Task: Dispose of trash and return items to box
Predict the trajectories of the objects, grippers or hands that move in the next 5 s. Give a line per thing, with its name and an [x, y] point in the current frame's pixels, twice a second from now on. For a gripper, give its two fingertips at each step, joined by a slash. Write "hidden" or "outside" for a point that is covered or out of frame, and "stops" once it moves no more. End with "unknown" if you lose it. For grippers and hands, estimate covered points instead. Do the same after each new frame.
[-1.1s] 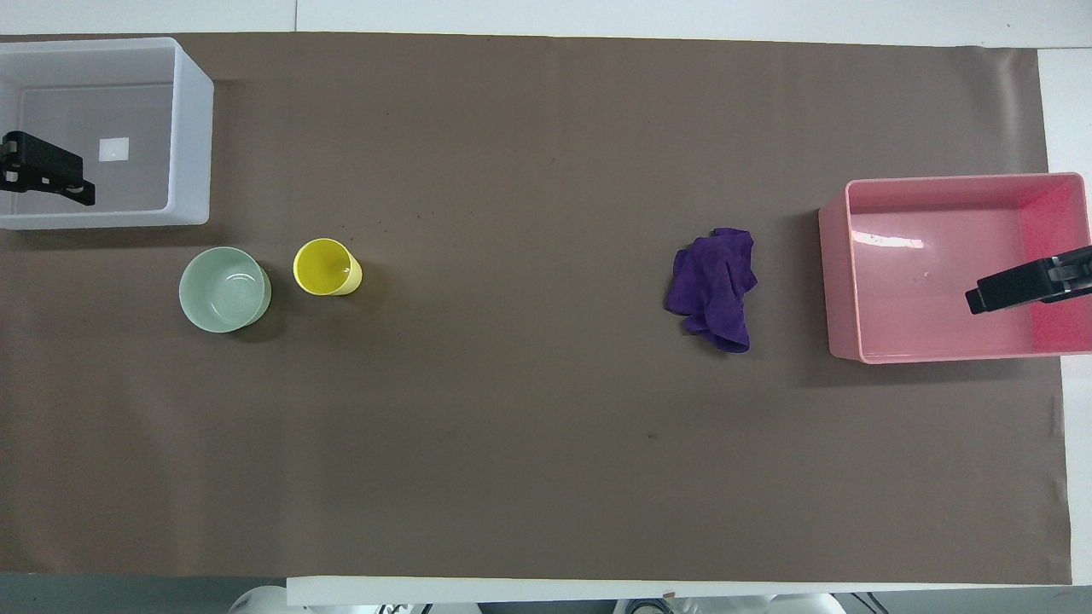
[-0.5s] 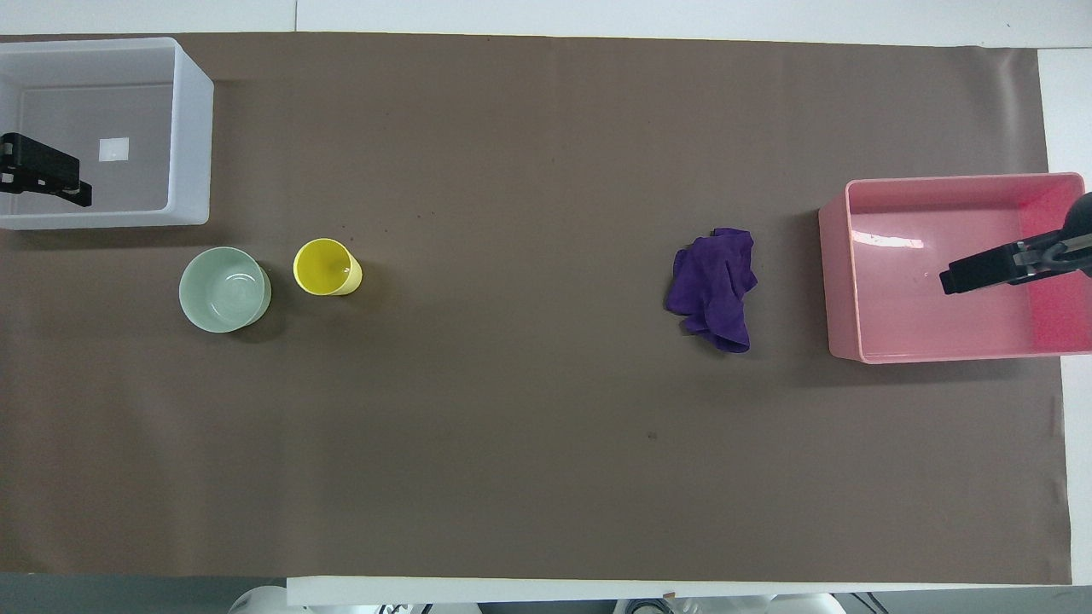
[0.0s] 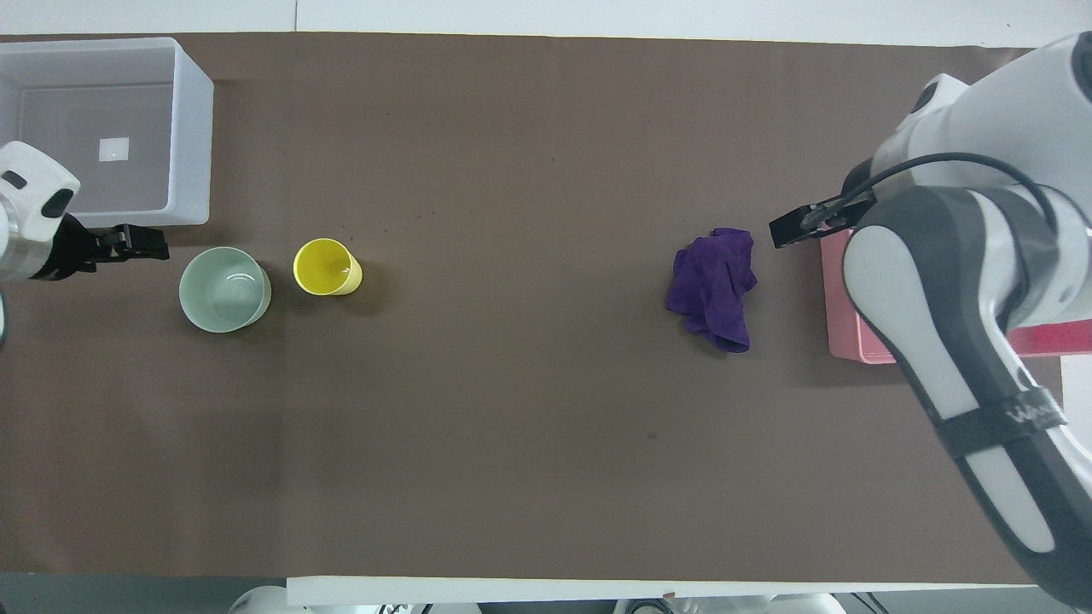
pale green bowl: [225, 288] [228, 288] [222, 270] [154, 191] [96, 126] [111, 117] stops
yellow cup: [326, 268] [326, 268] [326, 268] [326, 268] [326, 268] [326, 268] [326, 268] [326, 268] [325, 268] [322, 268] [233, 207]
purple cloth: [713, 288] [713, 288] [714, 286] [725, 277] [827, 262] [957, 274] [991, 297] [957, 302] [933, 300] stops
robot's left gripper: [158, 248]/[90, 260] [208, 271]/[169, 282] [196, 274]/[193, 275] [109, 207]/[106, 208] [44, 131]/[42, 133] [84, 130]/[73, 138] [88, 116]/[17, 145] [286, 246]/[220, 261] [311, 276]/[273, 284] [292, 273]/[290, 274] [196, 185]/[194, 186]
robot's right gripper: [846, 221]/[779, 239] [761, 239]/[704, 257] [731, 260]/[698, 270] [726, 255]/[718, 257] [825, 227]/[816, 229] [992, 248]/[982, 249] [983, 275]/[975, 276] [969, 279]/[956, 281] [990, 264]/[931, 276] [912, 242]/[845, 251] [918, 243]/[844, 247]

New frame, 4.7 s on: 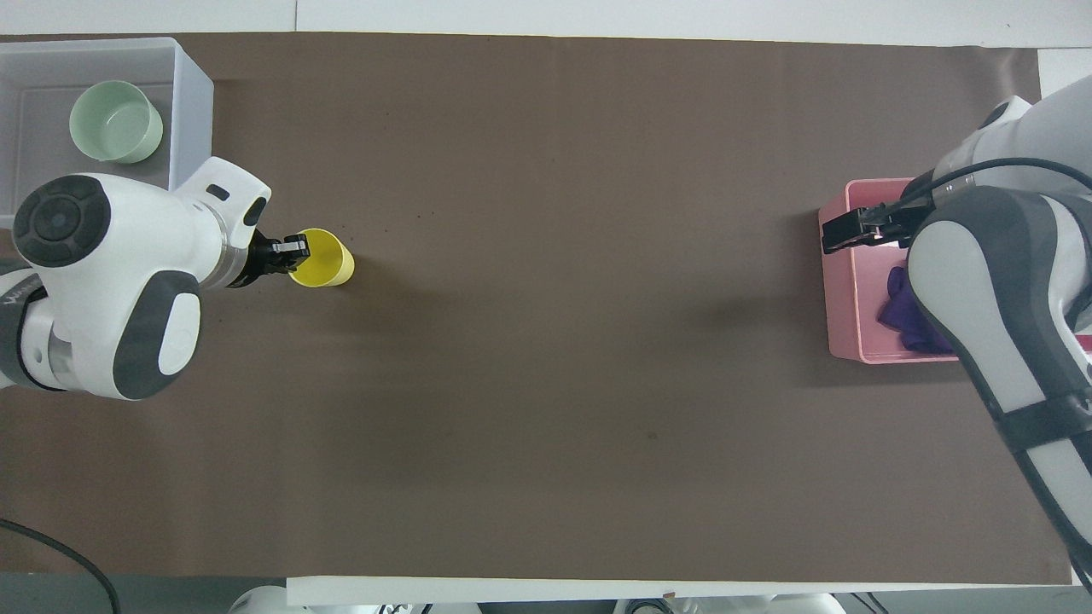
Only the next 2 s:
yellow cup: [319, 258] [184, 178] [79, 113] [95, 111] [92, 116]
robot's left gripper: [288, 263]/[286, 264] [86, 147]/[84, 148] [37, 124]/[36, 125] [84, 104]/[64, 117] [106, 135]/[37, 170]
robot's right gripper: [898, 241]/[830, 246] [943, 250]/[866, 254] [1034, 257]/[943, 270] [1046, 306]/[957, 318] [1045, 308]/[956, 320]

